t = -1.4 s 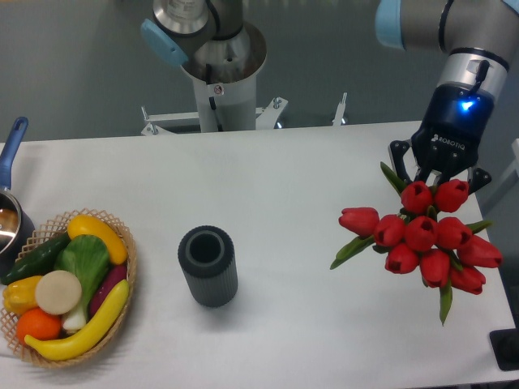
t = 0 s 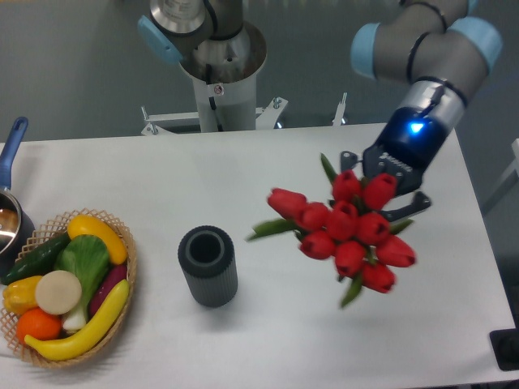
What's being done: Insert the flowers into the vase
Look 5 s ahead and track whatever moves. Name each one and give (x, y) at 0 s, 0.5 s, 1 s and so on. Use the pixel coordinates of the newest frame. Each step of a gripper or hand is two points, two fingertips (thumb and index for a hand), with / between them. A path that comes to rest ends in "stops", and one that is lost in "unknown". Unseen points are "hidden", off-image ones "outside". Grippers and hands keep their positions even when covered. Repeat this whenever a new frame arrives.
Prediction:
red tulip bouquet: (345, 230) (283, 169) (212, 151) (192, 166) (179, 178) (178, 193) (179, 211) (180, 228) (179, 242) (179, 247) (180, 247)
gripper: (355, 241)/(342, 233) (291, 199)/(280, 190) (230, 185)/(220, 175) (206, 200)/(197, 189) (197, 211)/(189, 200) (196, 220)/(188, 209) (203, 238)/(195, 227) (202, 245)/(194, 234) (204, 251)/(195, 239) (221, 259)/(194, 224) (256, 252)/(221, 216)

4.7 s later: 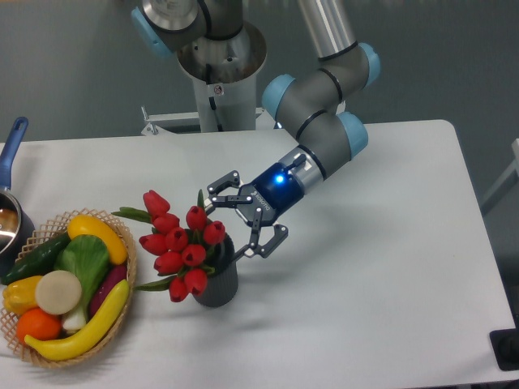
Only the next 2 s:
red tulip bouquet: (180, 247) (180, 247) (176, 257) (170, 282) (173, 289)
dark grey ribbed vase: (208, 267) (208, 267) (206, 275) (201, 294) (204, 299)
grey pen: hidden (236, 317) (229, 300) (225, 312) hidden
human hand: outside (196, 320)/(252, 287) (187, 308)/(238, 272) (198, 343)/(231, 316) (223, 378)/(235, 380)
gripper: (230, 259)/(198, 220) (310, 239)/(269, 209) (443, 193)/(393, 180) (500, 113)/(448, 110) (499, 32)/(452, 24)

